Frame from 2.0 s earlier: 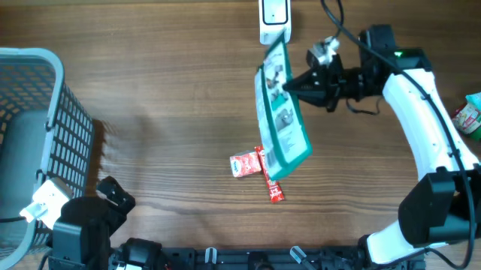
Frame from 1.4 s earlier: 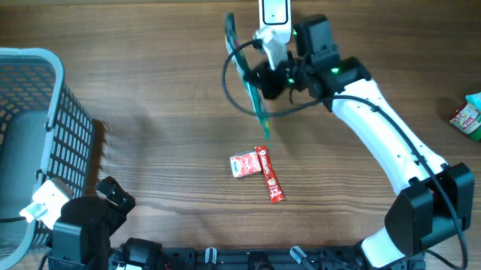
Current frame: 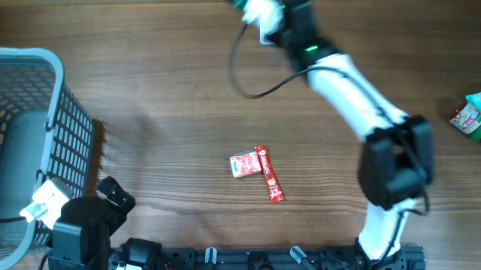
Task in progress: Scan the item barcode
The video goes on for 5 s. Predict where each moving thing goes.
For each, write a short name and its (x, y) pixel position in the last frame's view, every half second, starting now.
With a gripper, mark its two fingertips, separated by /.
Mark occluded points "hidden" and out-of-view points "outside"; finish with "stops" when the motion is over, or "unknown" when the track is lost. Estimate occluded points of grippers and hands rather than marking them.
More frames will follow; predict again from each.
green 3M glove pouch: (259, 2) (465, 54) (457, 55) stops
small pink tissue pack: (245, 164) (245, 164) (245, 164) (245, 164) (245, 165) (242, 167) (249, 159) (242, 154) (255, 90) (267, 46) (276, 20)
robot's right gripper: (280, 9)/(280, 9) (467, 37)/(479, 38) (389, 3)/(422, 17) (248, 142)/(272, 131) (245, 163)/(257, 156) (249, 165)/(250, 164) (262, 155)/(263, 156) (250, 157)/(251, 158) (251, 97)/(253, 97) (277, 12)/(279, 13) outside

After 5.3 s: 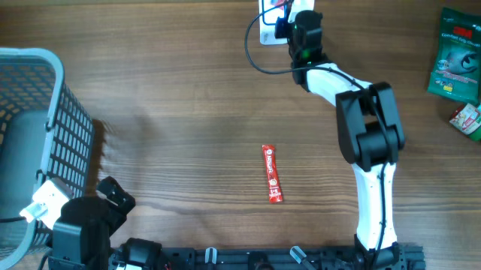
small pink tissue pack: (282, 5) hidden (445, 105) stops
red coffee stick sachet: (272, 174) (272, 174) (272, 174) (272, 174) (268, 171) (259, 163) (250, 155) (242, 144) (235, 127) (249, 107) (271, 72)
robot's right gripper: (287, 3)/(288, 3) (436, 30)/(437, 31) (429, 73)/(464, 90) (289, 113)/(318, 122) (260, 170)/(278, 167) (271, 176)/(271, 176) (241, 162)/(241, 162) (238, 139)/(238, 139) (233, 121)/(233, 121) (242, 118)/(242, 118) (296, 70)/(296, 70)

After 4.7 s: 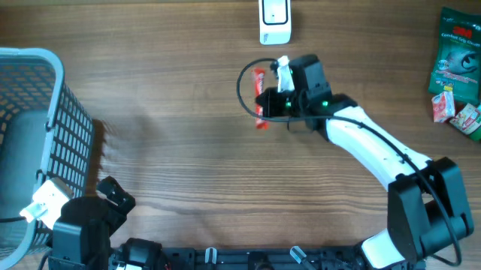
red coffee stick sachet: (260, 98) (278, 54) (305, 23) (367, 47) (429, 72) (442, 76) stops
robot's right gripper: (260, 99)/(260, 99) (320, 39)/(320, 40) outside (305, 22)/(306, 22) (440, 67)/(456, 72) outside/(467, 7) (424, 98)/(468, 104) (386, 158)/(436, 157) (382, 162)/(432, 158) (347, 168)/(399, 136) (319, 161)/(360, 132)

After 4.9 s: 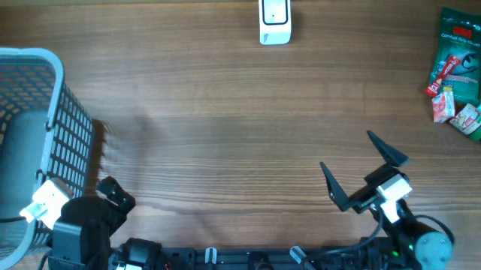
robot's left gripper: (78, 214)/(113, 180) (78, 215)/(113, 180) (78, 215)/(113, 180) (78, 215)/(113, 180) (81, 183)/(108, 162) (128, 143)/(161, 138) (131, 147)/(168, 142) (136, 144)/(175, 146) stops
robot's right gripper: (323, 162)/(366, 132) (336, 141)/(372, 132) (340, 140)/(374, 137) (340, 140)/(374, 137) (340, 140)/(374, 137) (340, 140)/(375, 137) (340, 140)/(375, 137) (340, 140)/(375, 137) (340, 140)/(375, 137) (339, 141)/(379, 135) (339, 142)/(380, 134)

